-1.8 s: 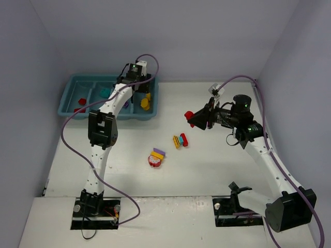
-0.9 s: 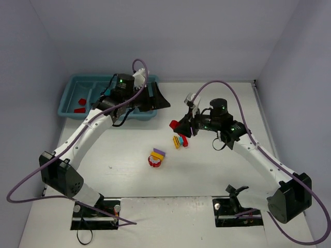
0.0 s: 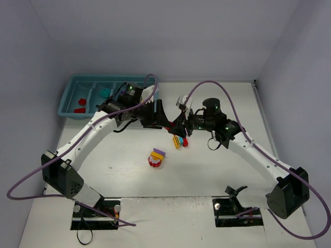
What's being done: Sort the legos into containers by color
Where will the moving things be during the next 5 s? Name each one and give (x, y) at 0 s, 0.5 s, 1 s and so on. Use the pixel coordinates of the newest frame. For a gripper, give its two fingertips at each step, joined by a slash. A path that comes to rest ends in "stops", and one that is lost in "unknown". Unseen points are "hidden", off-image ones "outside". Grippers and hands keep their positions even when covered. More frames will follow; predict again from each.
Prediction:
small red lego brick: (169, 128) (167, 128) (143, 116) (90, 92) (83, 96) stops
robot's left gripper: (165, 128)/(171, 127) (170, 128)/(171, 128) (147, 117)/(149, 117) (80, 86)/(83, 85) (69, 88)/(78, 86) (79, 91)/(89, 88) (125, 124)/(136, 124) (145, 145)/(160, 147) (147, 156)/(161, 160) (149, 160)/(161, 163) (151, 155)/(160, 159)
robot's right gripper: (168, 130)/(169, 126) (166, 131)/(167, 127) (164, 135)/(171, 118) (166, 136)/(175, 122) (166, 138)/(176, 126) (169, 137)/(180, 128) (173, 136)/(187, 132) (174, 136)/(189, 133) (174, 138)/(189, 135) (174, 138)/(189, 136) (170, 138)/(183, 134)

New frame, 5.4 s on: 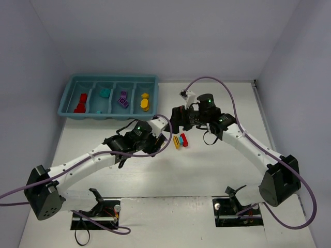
flat purple lego brick: (163, 138) hidden hidden hidden (172, 119) (172, 117) (173, 117) (175, 116) (176, 115) (175, 114) (160, 121)
long yellow lego brick: (161, 143) hidden hidden (164, 132) (168, 126) (169, 123) (170, 123) (168, 124) (165, 124) (152, 115) (133, 111)
rounded red flower lego: hidden hidden hidden (160, 136) (164, 130) (165, 129) (166, 129) (164, 130) (162, 130) (150, 121) (131, 116)
robot's left gripper: (151, 140)/(159, 147) (153, 132)/(160, 139) (156, 129)/(163, 137) (155, 126)/(166, 139) (147, 120)/(159, 130) (162, 122)/(166, 130) (166, 127)/(167, 130) (165, 127)/(166, 130) (161, 130)/(162, 132) (147, 119)/(149, 121) (124, 115)/(128, 116)
robot's right gripper: (164, 129)/(173, 125) (162, 131)/(170, 127) (163, 132)/(168, 130) (164, 131)/(167, 130) (172, 126)/(173, 124) (171, 125)/(171, 122) (172, 125)/(172, 121) (172, 124)/(173, 121) (174, 122)/(175, 118) (174, 120)/(175, 117) (158, 125)/(160, 122)

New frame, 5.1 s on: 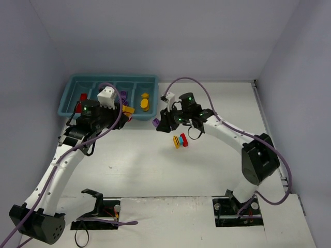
flat purple lego brick: (157, 123) (155, 151) stops
long yellow lego brick: (128, 110) (129, 113) (139, 125) (144, 129) (148, 133) (160, 123) (169, 116) (170, 115) (160, 108) (145, 100) (143, 109)
rounded red flower lego: (126, 115) (127, 119) (137, 131) (141, 135) (144, 139) (142, 140) (113, 119) (79, 106) hidden hidden (79, 104)
robot's left gripper: (123, 117)/(127, 117) (124, 120)/(128, 121) (134, 130)/(136, 132) (141, 136)/(143, 139) (145, 140)/(146, 143) (142, 142)/(143, 145) (109, 113)/(113, 113) (71, 99)/(74, 98) (69, 96)/(80, 93) (95, 98)/(108, 95) (123, 135)/(137, 133)
robot's right gripper: (156, 129)/(159, 127) (153, 152)/(158, 147) (151, 147)/(155, 136) (151, 145)/(151, 134) (152, 144)/(151, 140) (164, 128)/(164, 124) (170, 125)/(172, 122) (170, 124)/(172, 121) (164, 117)/(166, 114) (145, 105)/(148, 103) (145, 105)/(157, 99)

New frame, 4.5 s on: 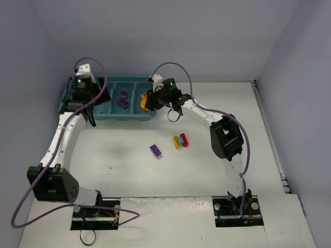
flat purple lego brick: (156, 151) (156, 151) hidden hidden hidden (128, 105) (123, 100) hidden hidden hidden hidden
long yellow lego brick: (145, 99) (143, 109) stops
yellow black-striped lego: (176, 142) (176, 142) (176, 142) (176, 142) (176, 142) (176, 142) (176, 142) (176, 142) (176, 142) (176, 140) (172, 129)
small teal lego brick: (180, 140) (180, 140) (180, 140) (180, 140) (180, 140) (180, 140) (180, 140) hidden hidden hidden (177, 126)
long red lego brick: (184, 139) (184, 139) (184, 139) (184, 139) (184, 139) (184, 139) (184, 139) (184, 139) (184, 139) hidden (179, 125)
robot's left gripper: (95, 98)/(108, 95) (124, 135)/(137, 133) (148, 144)/(161, 141) (151, 154)/(160, 151) (148, 135)/(152, 134) (117, 93)/(120, 93) (117, 93)/(128, 92) (137, 106)/(149, 108) (139, 123)/(151, 123) (139, 129)/(151, 129) (148, 131)/(158, 129)
robot's right gripper: (145, 105)/(148, 103) (145, 105)/(157, 99) (182, 109)/(199, 106) (192, 125)/(208, 123) (190, 129)/(206, 126) (184, 133)/(198, 130) (183, 136)/(197, 133) (183, 140)/(194, 138) (179, 145)/(189, 143) (181, 144)/(185, 143) (178, 134)/(181, 133)

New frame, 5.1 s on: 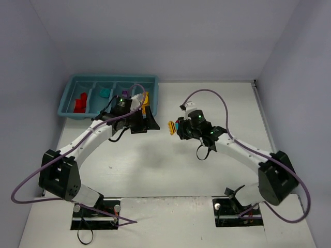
yellow black-striped lego: (172, 128) (172, 123) (171, 123) (171, 123) (172, 124) (172, 125) (171, 127) (166, 129) (156, 125) (154, 128) (152, 128)
small teal lego brick: (177, 126) (176, 121) (176, 121) (177, 121) (177, 122) (177, 123) (176, 125) (172, 127) (161, 123) (158, 126) (157, 127)
long red lego brick: (179, 125) (179, 119) (179, 119) (179, 119) (180, 119) (179, 121) (179, 122) (179, 124) (176, 138) (177, 152) (177, 152)
robot's left gripper: (149, 131)/(159, 128) (163, 121)/(171, 119) (168, 121)/(175, 120) (171, 121)/(174, 121) (172, 122)/(174, 122) (172, 124)/(174, 124) (171, 126)/(173, 126) (166, 127)/(168, 127) (155, 122)/(158, 123) (154, 125)/(156, 126) (153, 125)/(155, 128)
robot's right gripper: (178, 132)/(181, 131) (177, 127)/(179, 126) (176, 127)/(179, 126) (176, 127)/(179, 125) (177, 128)/(180, 126) (178, 128)/(180, 127) (178, 130)/(180, 128) (178, 130)/(180, 129) (176, 145)/(179, 144) (168, 150)/(177, 143) (161, 134)/(164, 124)

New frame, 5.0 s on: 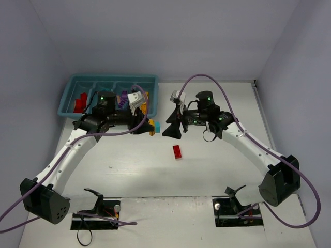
yellow black-striped lego: (152, 128) (154, 131) (154, 132) (155, 136) (147, 126) hidden (141, 106) stops
small teal lego brick: (157, 127) (160, 130) (160, 132) (161, 135) (171, 136) (165, 140) (169, 137) (194, 132) hidden hidden hidden
long red lego brick: (177, 152) (177, 152) (177, 152) (177, 152) (177, 152) (177, 152) (177, 152) (177, 152) (177, 152) (157, 137) (121, 110)
robot's left gripper: (153, 125)/(154, 128) (155, 128)/(156, 131) (156, 130)/(157, 133) (156, 133)/(157, 136) (147, 123)/(149, 125) (140, 96)/(145, 97) (134, 95)/(144, 97) (163, 129)/(176, 131) (169, 149)/(179, 151) (176, 150)/(177, 150) (136, 112)/(138, 112)
robot's right gripper: (162, 134)/(165, 123) (159, 136)/(159, 129) (159, 136)/(159, 132) (161, 139)/(161, 135) (170, 139)/(171, 136) (164, 143)/(166, 140) (166, 140)/(168, 137) (193, 133)/(197, 132) (207, 135)/(211, 136) (207, 136)/(212, 137) (199, 139)/(203, 139)

